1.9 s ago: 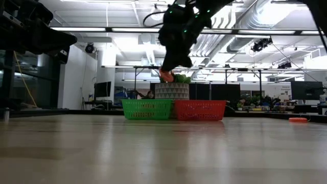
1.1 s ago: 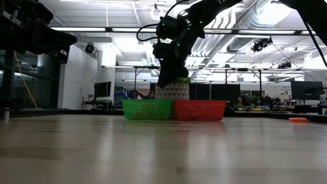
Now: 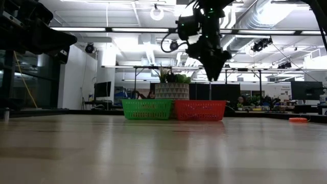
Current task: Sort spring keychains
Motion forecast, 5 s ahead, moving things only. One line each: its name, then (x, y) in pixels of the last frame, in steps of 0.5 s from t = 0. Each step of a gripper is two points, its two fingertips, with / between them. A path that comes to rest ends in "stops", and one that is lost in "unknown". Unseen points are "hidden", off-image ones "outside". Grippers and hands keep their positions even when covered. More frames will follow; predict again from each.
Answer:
robot's right gripper: (213, 80)/(218, 80) (238, 89)/(244, 89) (274, 106)/(285, 105) (277, 113)/(290, 112) (289, 113)/(302, 111) (292, 120)/(305, 117) (289, 123)/(301, 121) (288, 124)/(297, 122) (290, 126)/(299, 125) (289, 126)/(296, 126) (291, 126)/(291, 126)

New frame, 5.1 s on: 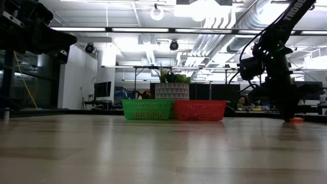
orange spring keychain: (294, 120) (276, 115) (235, 86) (199, 66) (167, 63) (159, 84) (156, 108) (155, 112) stops
robot's right gripper: (290, 125)/(291, 125) (273, 114)/(273, 114) (232, 88)/(232, 88) (199, 61)/(199, 61) (162, 57)/(162, 57) (157, 83)/(158, 84) (163, 92)/(164, 92) (165, 85)/(167, 87) (190, 76)/(190, 79) (220, 62)/(216, 68) (252, 50)/(247, 59)

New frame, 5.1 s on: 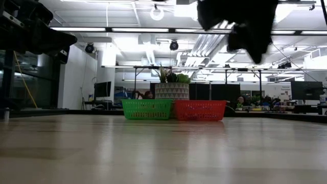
orange spring keychain: hidden hidden hidden hidden hidden hidden hidden hidden hidden (275, 102) (251, 91)
robot's right gripper: (269, 53)/(263, 61) outside outside outside outside outside outside outside outside (302, 105)/(303, 105) (247, 80)/(248, 80)

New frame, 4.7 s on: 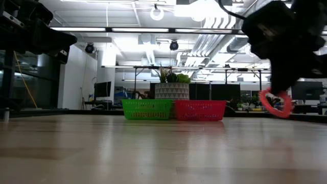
orange spring keychain: (275, 102) (234, 84) (209, 80) (184, 77) (161, 81) (156, 94) (153, 106) stops
robot's right gripper: (275, 93)/(275, 93) (235, 77)/(235, 77) (215, 62)/(215, 62) (191, 68)/(191, 68) (162, 76)/(162, 76) (160, 92)/(160, 92) (159, 93)/(161, 91) (164, 80)/(169, 80) (202, 79)/(204, 83) (274, 88)/(276, 94) outside

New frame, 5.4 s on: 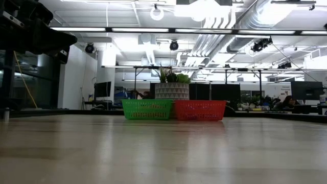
orange spring keychain: hidden hidden hidden hidden hidden hidden hidden hidden (181, 27) (152, 56) (154, 75)
robot's right gripper: outside outside outside outside outside outside outside (275, 31)/(275, 31) (175, 34)/(175, 34) (154, 64)/(155, 64) (162, 76)/(162, 76)

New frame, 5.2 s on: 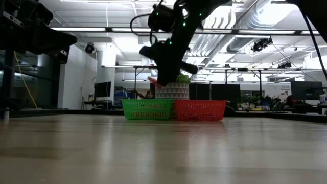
orange spring keychain: (155, 83) (156, 91) (156, 99) (156, 106) stops
robot's right gripper: (160, 85)/(160, 85) (159, 96)/(160, 96) (156, 96)/(163, 98) (167, 88)/(174, 90) (206, 69)/(211, 70) (293, 80)/(293, 85) outside outside outside outside outside

